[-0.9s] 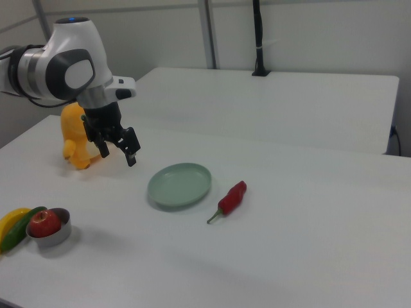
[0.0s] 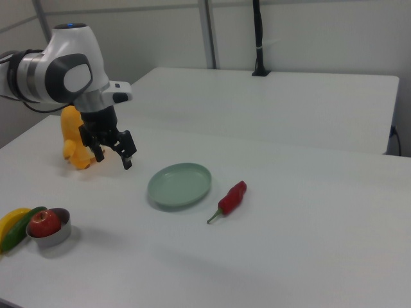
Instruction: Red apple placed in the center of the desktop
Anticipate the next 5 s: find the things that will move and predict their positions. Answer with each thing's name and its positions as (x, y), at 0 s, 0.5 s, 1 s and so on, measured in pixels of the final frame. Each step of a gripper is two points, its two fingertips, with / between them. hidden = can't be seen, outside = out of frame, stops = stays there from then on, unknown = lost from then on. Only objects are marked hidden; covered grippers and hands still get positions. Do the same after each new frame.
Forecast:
red apple: (46, 225) (46, 225) (46, 225) (46, 225) (45, 226) (44, 224) (42, 223) (48, 217) (76, 201) (103, 185) (137, 192)
gripper: (128, 168)/(103, 161) (101, 174)/(74, 170) (70, 187)/(42, 185) (54, 199)/(25, 199) (52, 213)/(23, 213) (50, 218)/(29, 218) (50, 218)/(30, 218) (50, 209)/(30, 209) (61, 190)/(41, 190) (105, 178)/(87, 174) (148, 182)/(131, 177)

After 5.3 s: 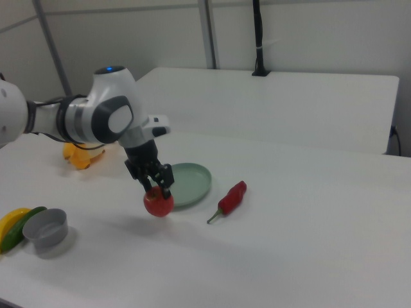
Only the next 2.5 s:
red apple: (159, 201) (164, 206) (169, 210) stops
gripper: (167, 196)/(150, 191) (177, 203)/(161, 198) (178, 205)/(161, 201) (180, 204)/(157, 197) (172, 189)/(148, 183) (147, 164)/(125, 158)

